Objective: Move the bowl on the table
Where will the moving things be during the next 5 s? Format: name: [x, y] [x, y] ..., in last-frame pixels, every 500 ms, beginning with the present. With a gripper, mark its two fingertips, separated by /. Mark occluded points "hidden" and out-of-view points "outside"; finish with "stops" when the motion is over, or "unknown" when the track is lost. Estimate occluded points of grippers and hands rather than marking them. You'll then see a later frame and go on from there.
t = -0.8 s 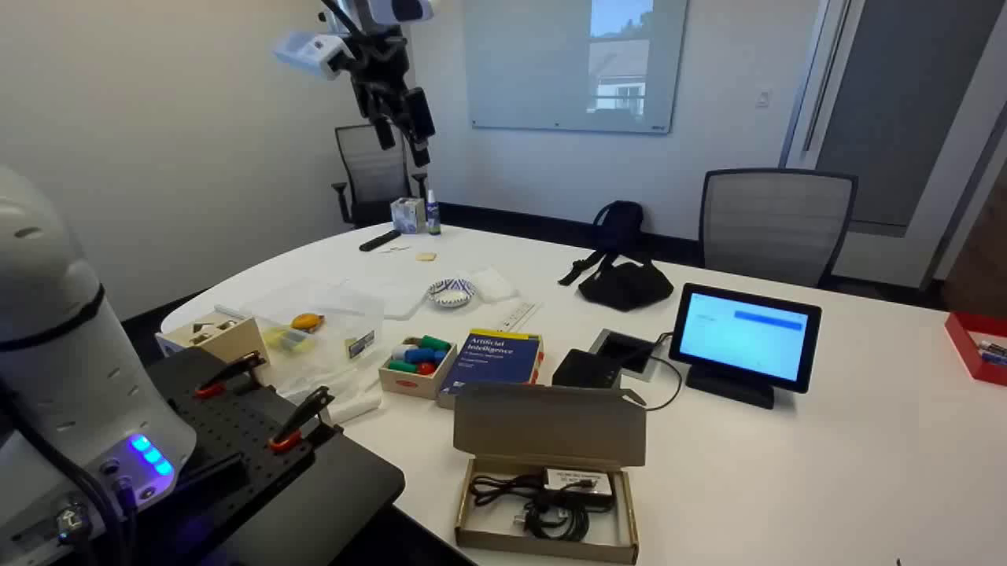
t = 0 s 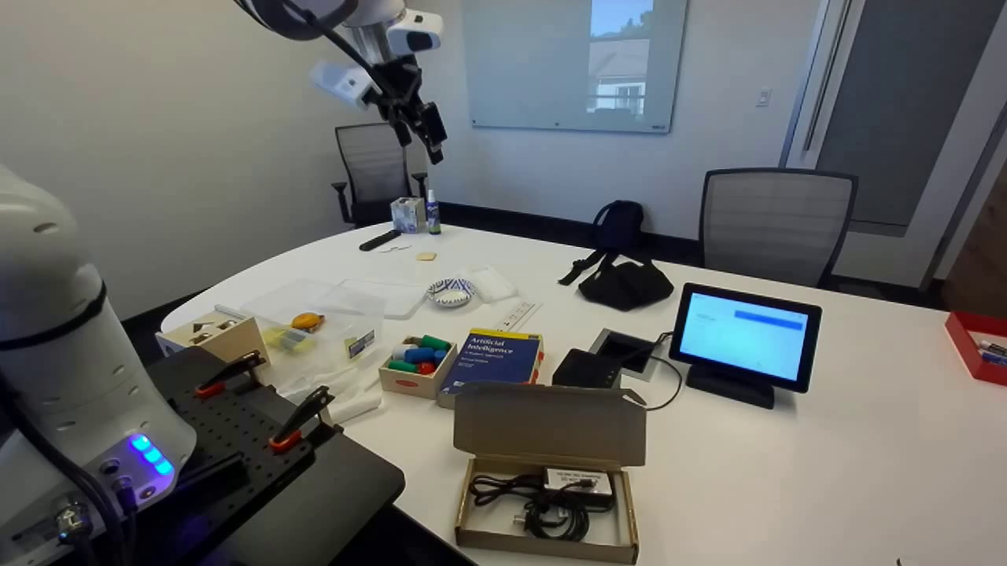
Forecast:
blue and white patterned bowl: [450, 292] [450, 292] [450, 292] [450, 292] [450, 292] [449, 294] [447, 299] [443, 308] [433, 319] [427, 325] [426, 325]
gripper: [438, 161]/[408, 146] [447, 197]/[425, 182] [463, 236]/[446, 220] [472, 273]/[456, 257] [465, 296]/[451, 280] [466, 316]/[453, 304] [461, 319]/[448, 310] [459, 331]/[445, 323] [447, 341]/[431, 333] [432, 343]/[414, 336] [423, 352]/[405, 345]

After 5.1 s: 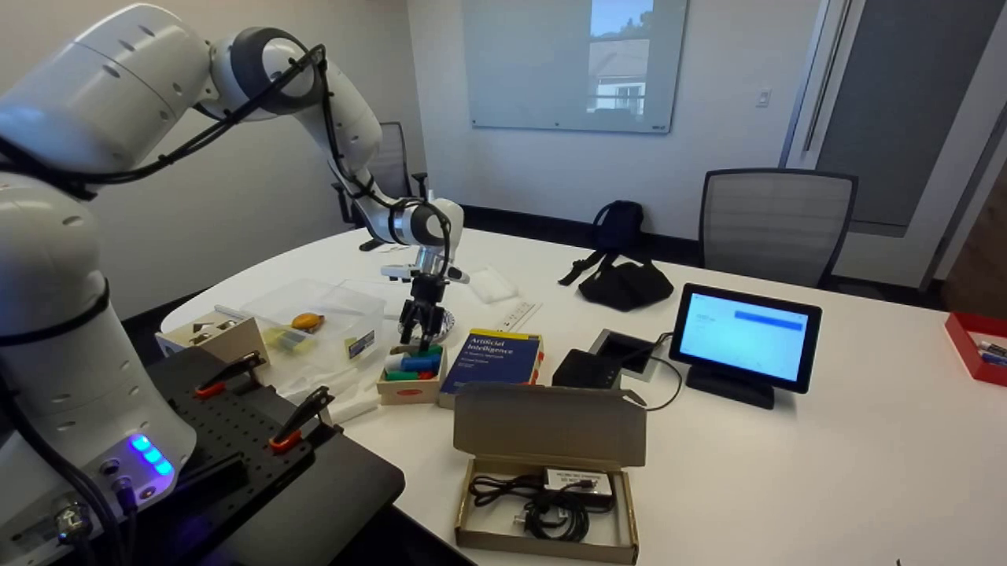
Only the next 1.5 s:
gripper: [423, 351]/[405, 344] [441, 316]/[424, 307] [424, 266]/[405, 254] [416, 250]/[395, 238]

